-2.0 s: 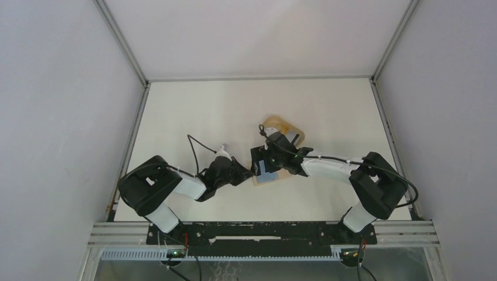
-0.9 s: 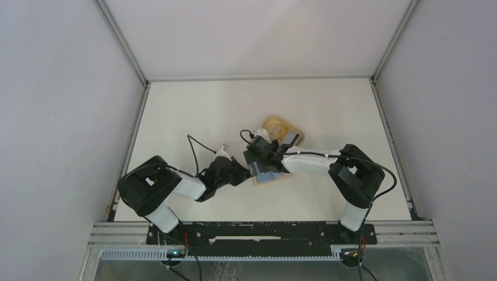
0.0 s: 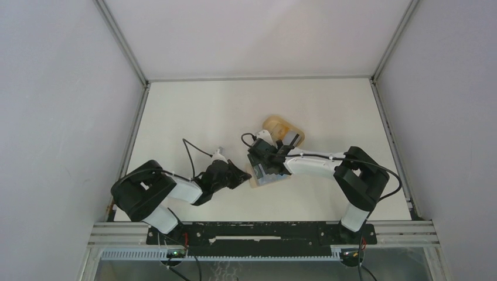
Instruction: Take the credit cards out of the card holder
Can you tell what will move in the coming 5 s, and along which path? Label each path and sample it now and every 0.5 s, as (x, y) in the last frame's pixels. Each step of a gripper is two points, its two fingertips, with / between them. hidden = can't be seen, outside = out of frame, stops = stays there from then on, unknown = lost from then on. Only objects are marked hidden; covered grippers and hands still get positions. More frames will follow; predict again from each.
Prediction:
robot's right gripper: (263, 170)/(282, 161) (257, 160)/(276, 151) (262, 169)/(275, 167) (257, 170)/(268, 169) (258, 171)/(262, 171) (260, 173)/(261, 173) (260, 173)/(262, 173) (266, 170)/(268, 171) (277, 171)/(277, 171) (268, 170)/(275, 172) (263, 170)/(271, 172)

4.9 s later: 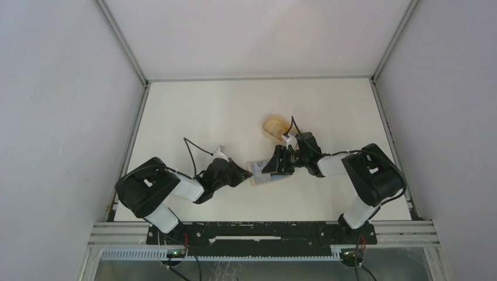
white patterned card: (263, 171) (262, 171) (259, 171) (259, 172) (259, 172) (264, 171) (271, 167) (284, 156) (296, 133) (294, 135) (293, 137)
robot's right gripper: (263, 170)/(271, 172) (261, 171)/(266, 172) (263, 170)/(264, 170) (256, 172)/(261, 174) (258, 172)/(261, 173) (264, 171)/(267, 173) (271, 173)/(272, 173) (286, 163)/(286, 163) (301, 135)/(301, 135) (295, 138)/(295, 138) (293, 139)/(293, 139)

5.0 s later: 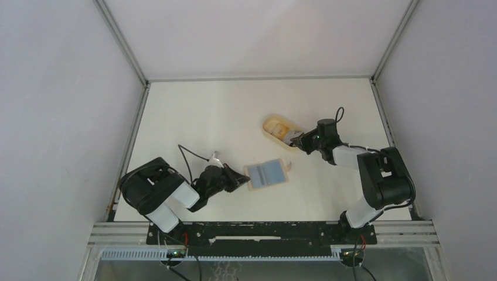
white card with black stripe: (258, 175) (258, 175) (257, 175) (259, 174) (262, 174) (266, 172) (270, 171) (265, 173) stops
robot's right gripper: (293, 139)/(293, 139) (295, 130)/(300, 141) (258, 137)/(274, 139) (250, 167)/(268, 163) (252, 172)/(271, 166) (256, 170)/(274, 165) (265, 167)/(284, 162) (261, 163)/(279, 158) (259, 173)/(270, 173) (259, 171)/(271, 172) (260, 170)/(274, 169)

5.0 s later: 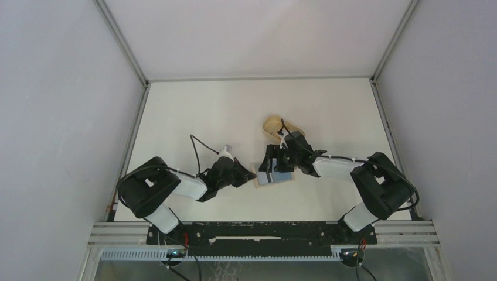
white card with black stripe: (266, 174) (265, 174) (265, 175) (266, 175) (269, 173) (278, 169) (294, 152) (296, 137) stops
robot's right gripper: (259, 170)/(274, 170) (256, 170)/(267, 171) (257, 176)/(266, 178) (256, 174)/(263, 178) (266, 166)/(272, 170) (277, 175)/(277, 175) (296, 154)/(296, 154) (299, 141)/(299, 141) (296, 141)/(296, 141) (295, 138)/(295, 139) (297, 131)/(303, 144)

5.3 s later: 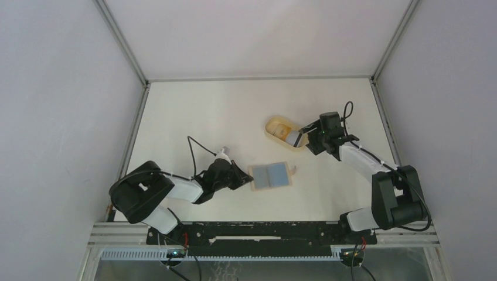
robot's right gripper: (301, 131)/(308, 145) (271, 137)/(283, 142) (245, 178)/(257, 176) (245, 182)/(258, 178) (253, 179)/(269, 172) (257, 177)/(274, 169) (254, 175)/(271, 165) (253, 178)/(266, 170) (251, 180)/(264, 176) (252, 183)/(267, 173) (260, 179)/(274, 171)

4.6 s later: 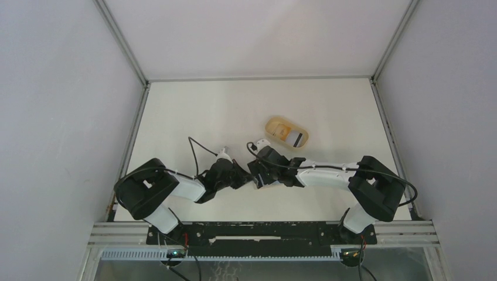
robot's right gripper: (256, 180)/(269, 172) (260, 179)/(274, 171) (258, 180)/(272, 171) (258, 179)/(273, 170) (271, 174)/(287, 166) (282, 159)/(301, 152) (263, 146)/(281, 141) (258, 169)/(270, 169) stops

